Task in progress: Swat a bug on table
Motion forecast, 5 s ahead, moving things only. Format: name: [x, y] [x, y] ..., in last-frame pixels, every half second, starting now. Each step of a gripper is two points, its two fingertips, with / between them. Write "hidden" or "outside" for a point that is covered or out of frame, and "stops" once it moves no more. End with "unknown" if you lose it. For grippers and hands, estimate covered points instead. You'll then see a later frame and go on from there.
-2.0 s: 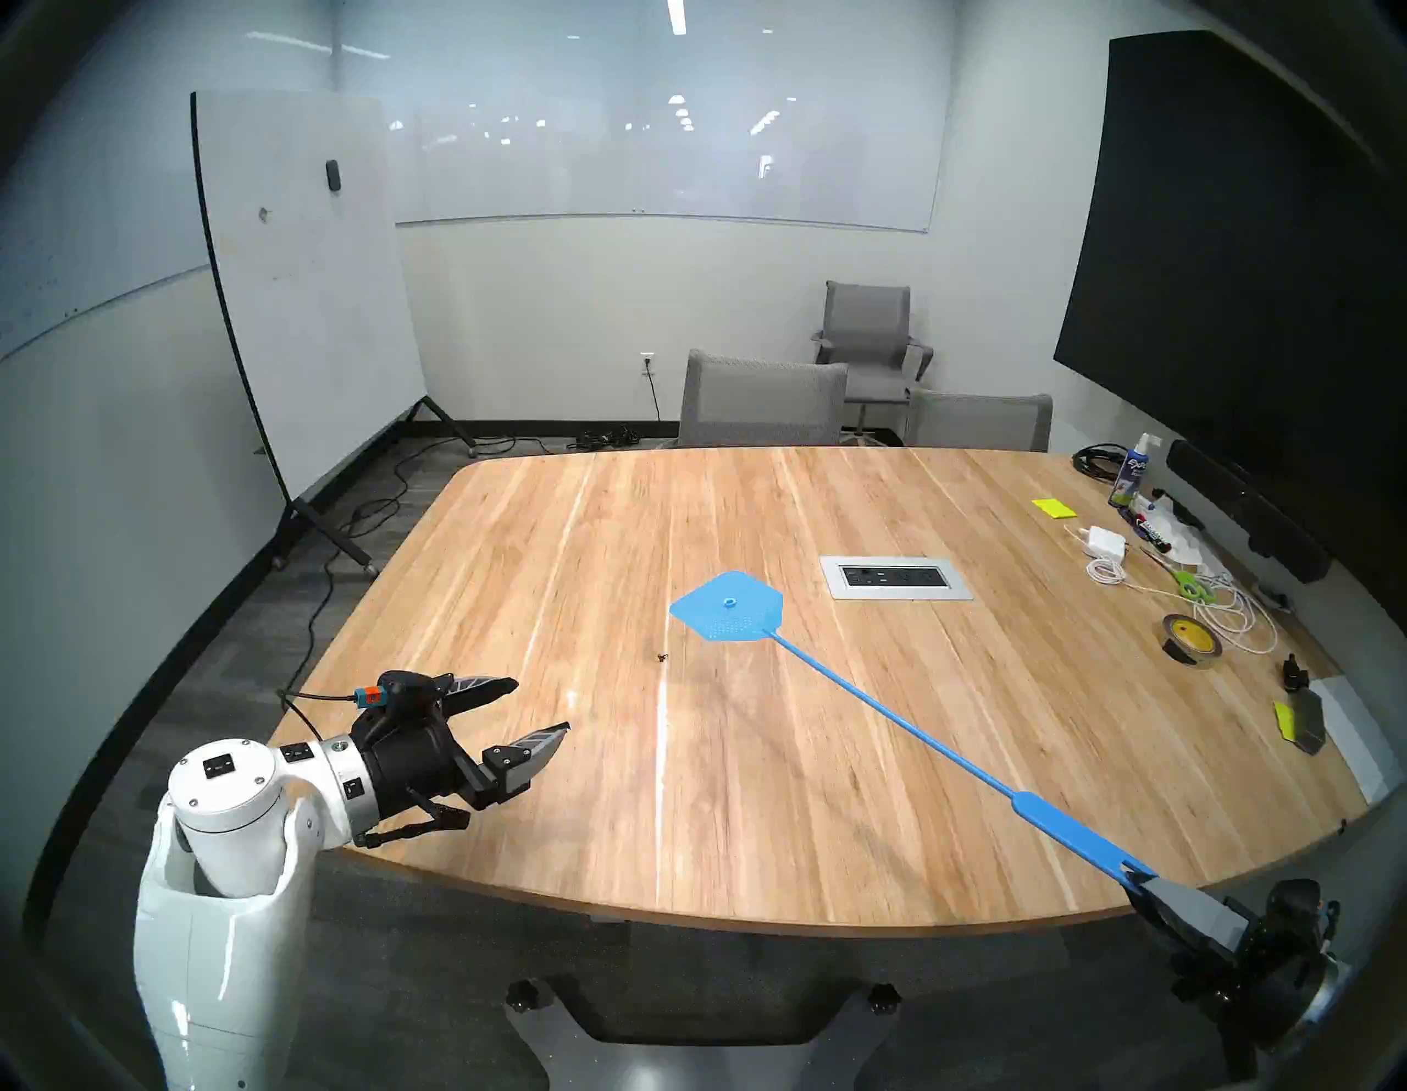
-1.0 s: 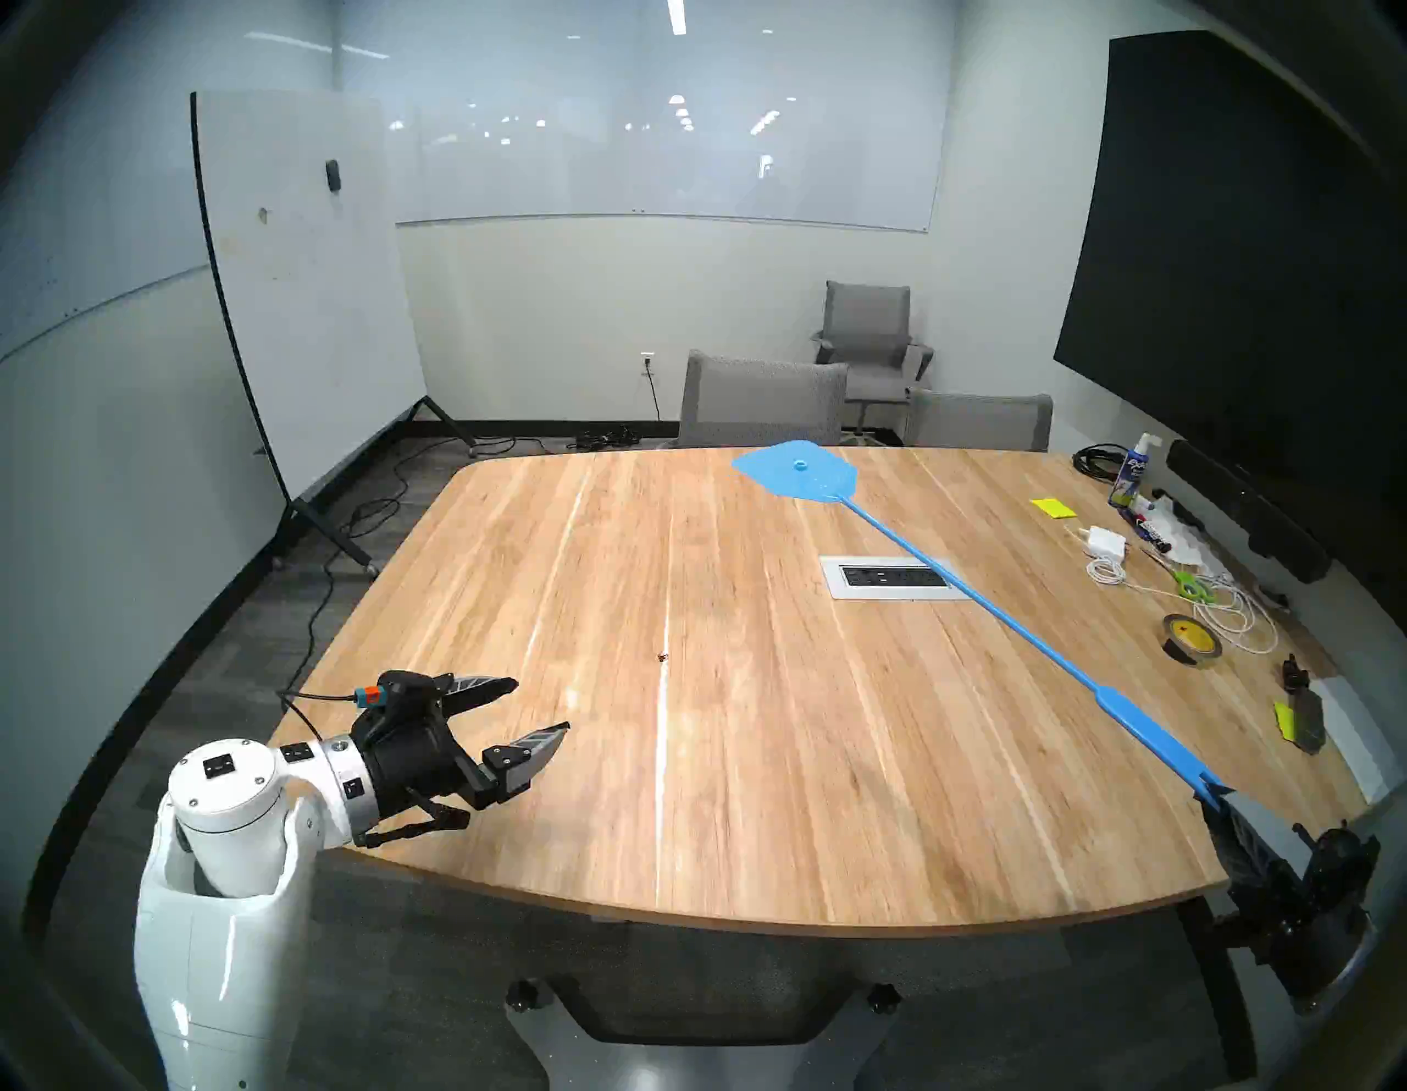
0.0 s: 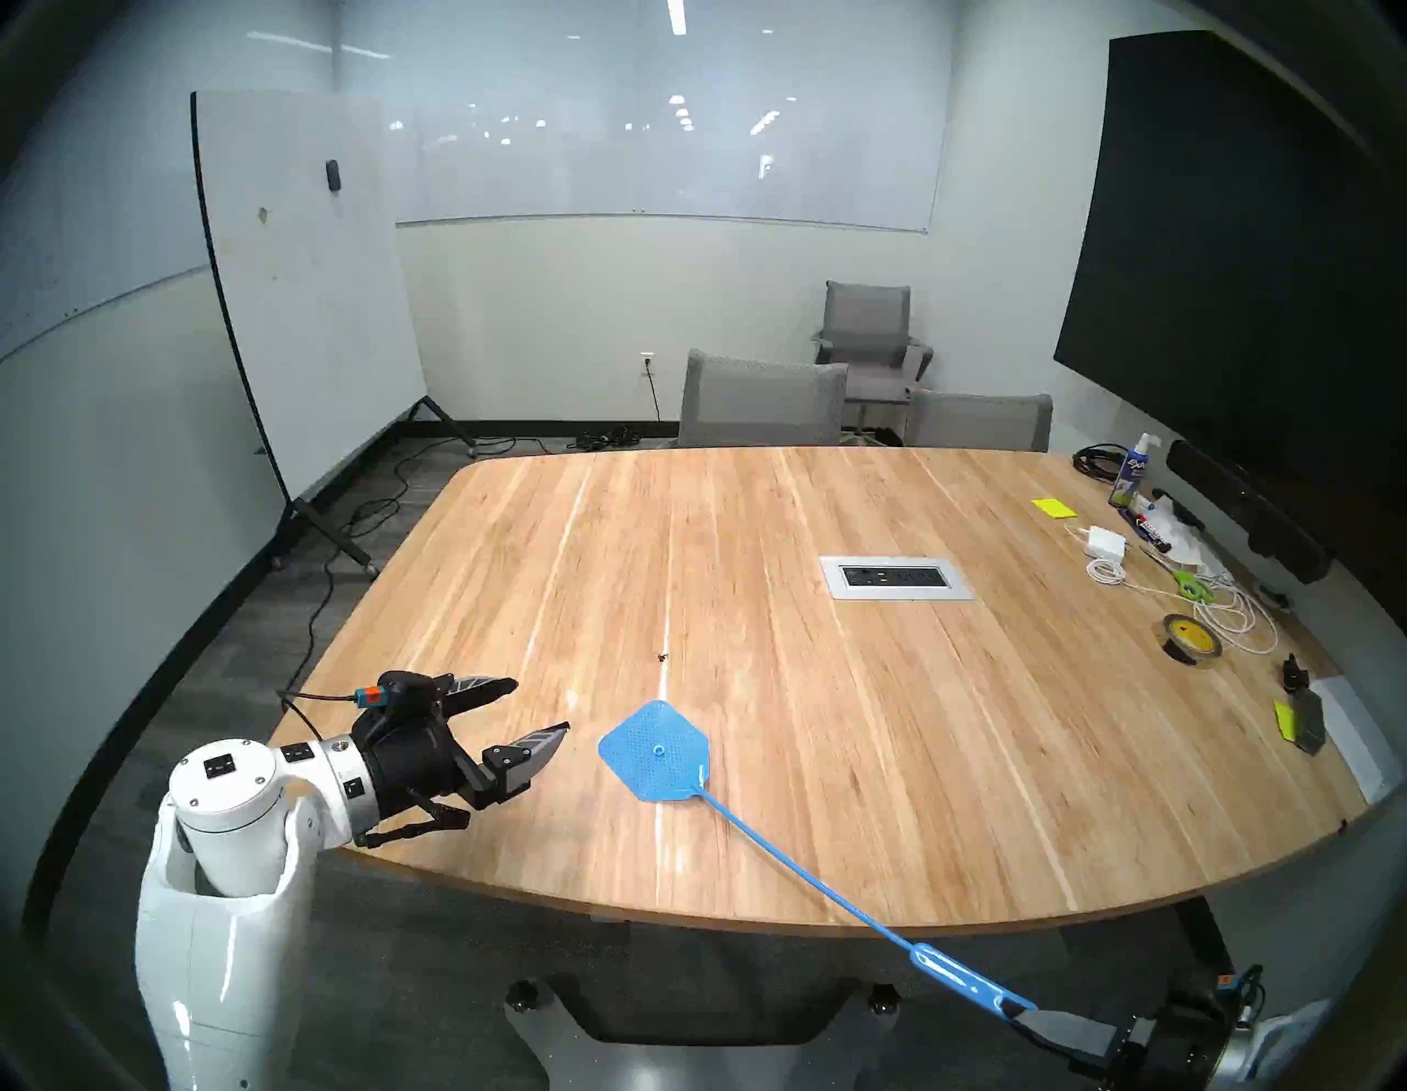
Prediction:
blue fly swatter: [796, 869] [831, 814] [857, 693] [842, 713] [813, 704] [816, 682] [820, 703] [823, 757] [834, 743] [860, 676] [888, 600]
robot's right gripper: [1012, 1016]/[1012, 1015] [1052, 933]/[1052, 933] [1160, 854]/[1162, 854] [1160, 856]/[1162, 855] [1143, 846]/[1145, 845] [1092, 816]/[1094, 815] [1107, 783]/[1109, 781] [1012, 881]/[1012, 880] [1052, 829]/[1052, 828] [1119, 783]/[1120, 782] [1196, 741]/[1199, 740]

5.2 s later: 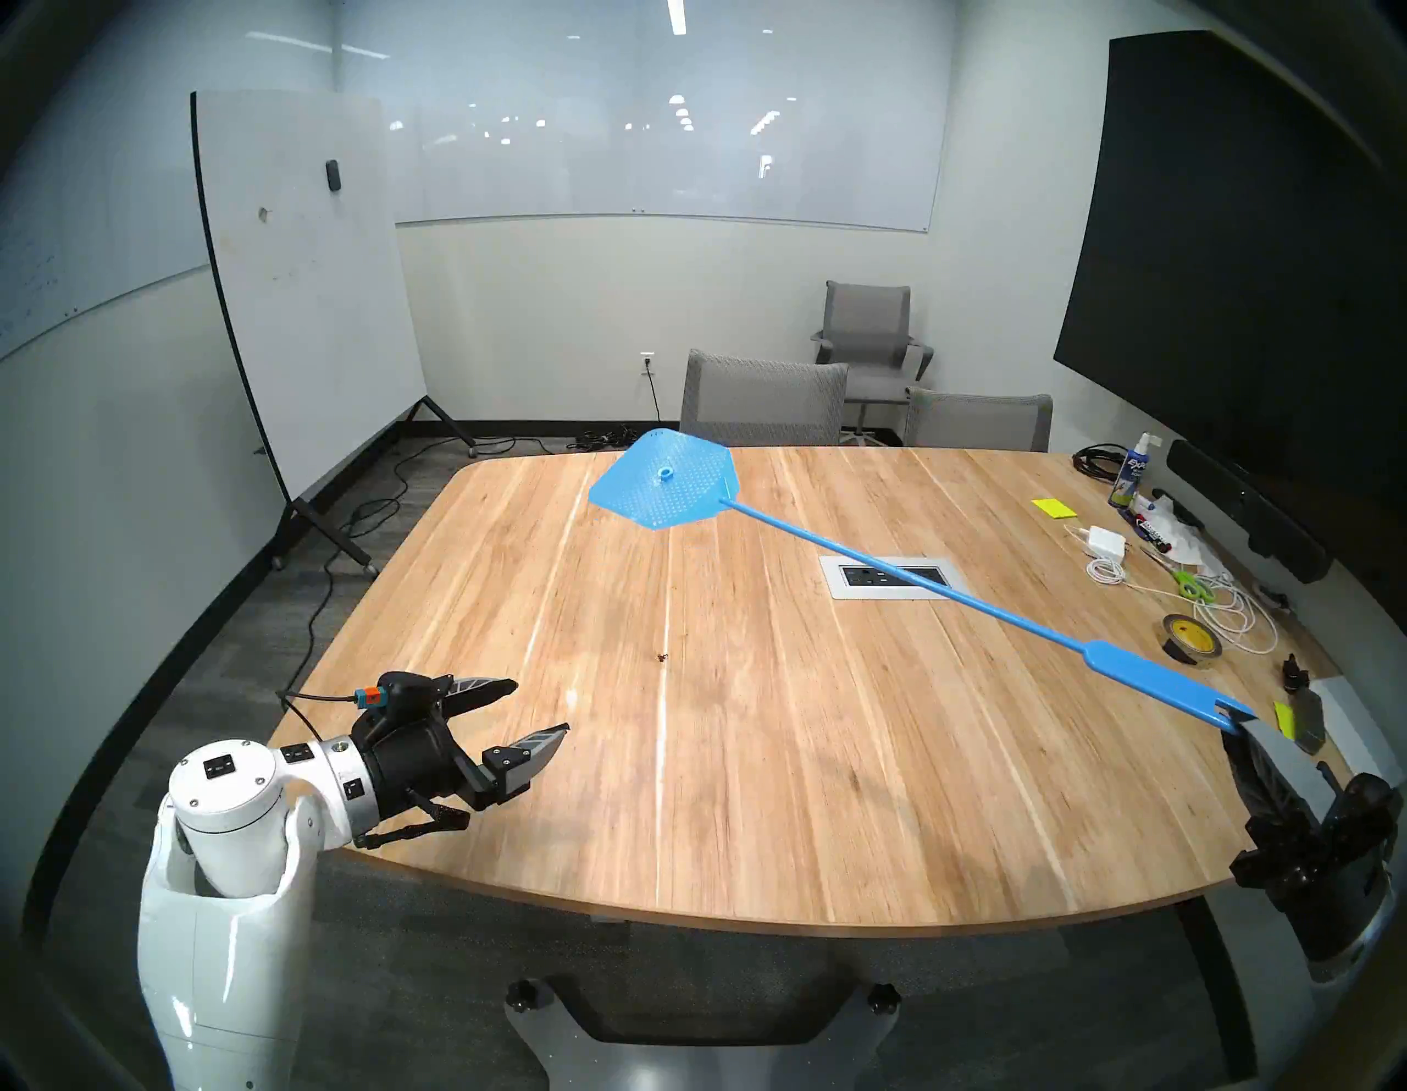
blue fly swatter: [901, 572] [837, 700] [784, 795] [786, 750] [825, 693] [864, 636] [860, 657] [807, 735] [790, 749] [813, 720] [863, 704]
small dark bug: [662, 655] [662, 655] [662, 655] [662, 655] [662, 655] [662, 655] hidden [635, 644] stops
robot's right gripper: [1223, 730]/[1226, 729] [1143, 762]/[1145, 760] [991, 890]/[990, 889] [1004, 815]/[1003, 814] [1065, 765]/[1066, 764] [1142, 720]/[1144, 718] [1158, 698]/[1160, 696] [1008, 843]/[1008, 841] [971, 829]/[970, 828] [1014, 771]/[1013, 769] [1081, 725]/[1081, 724]

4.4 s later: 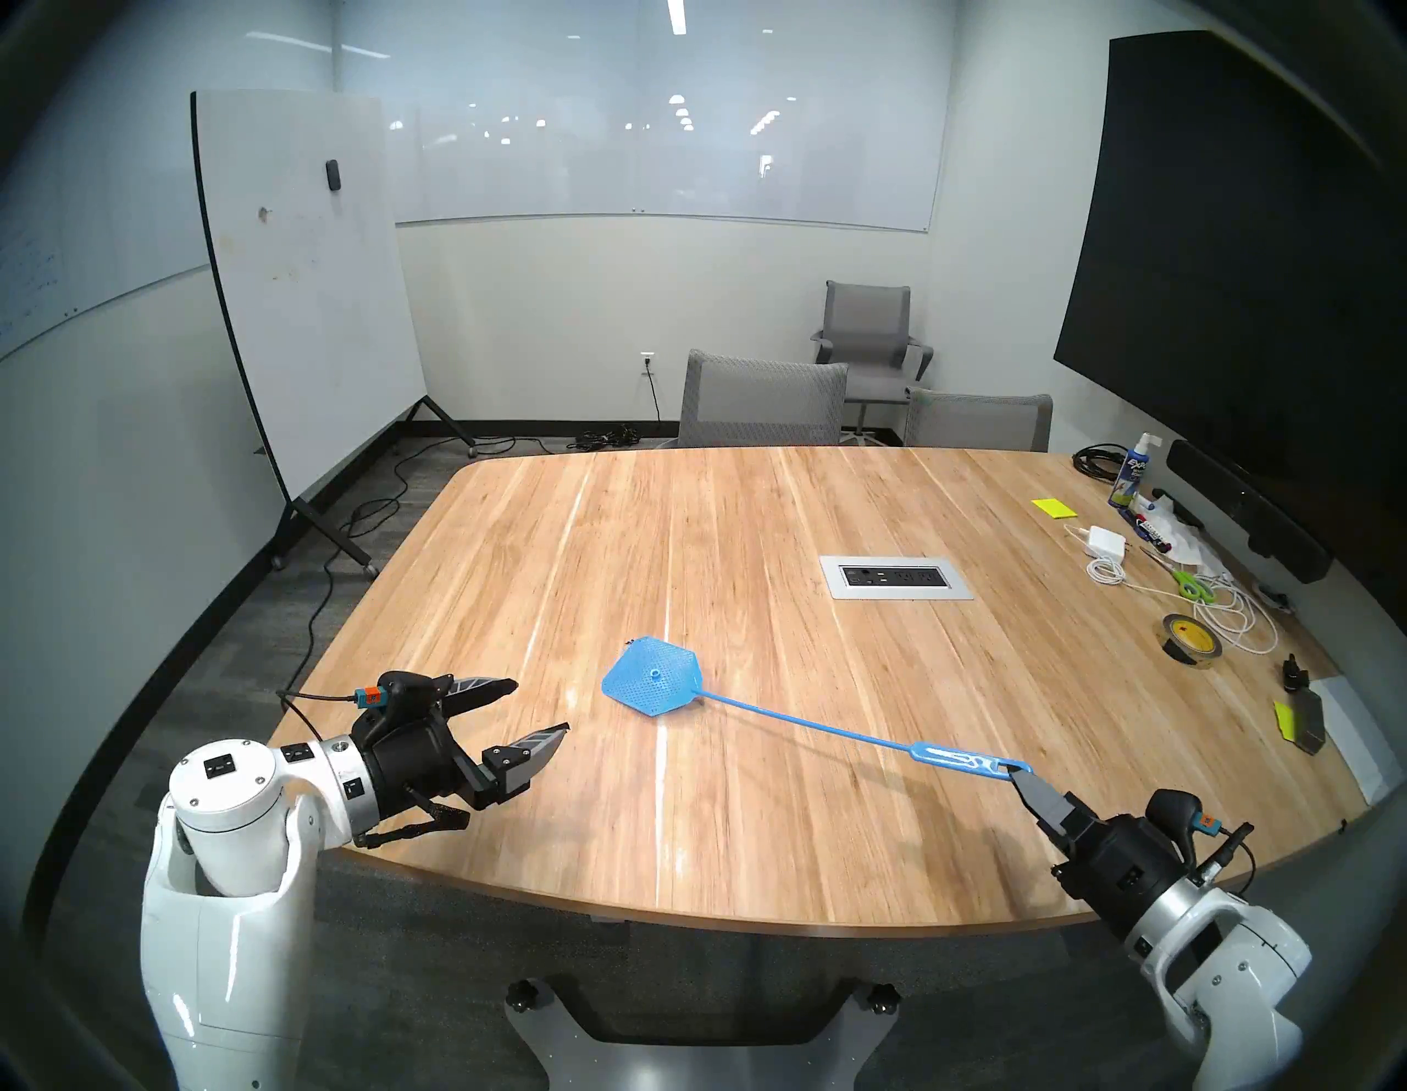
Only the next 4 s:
blue fly swatter: [802, 724] [853, 707] [917, 678] [980, 648] [981, 657] [944, 664] [930, 655] [920, 661] [912, 669]
robot's right gripper: [1003, 781]/[1002, 780] [1064, 733]/[1064, 731] [1143, 695]/[1144, 694] [1195, 685]/[1196, 683] [1169, 715]/[1169, 713] [1096, 752]/[1096, 751] [1079, 731]/[1078, 729] [1092, 736]/[1077, 686] [1121, 709]/[1116, 660]

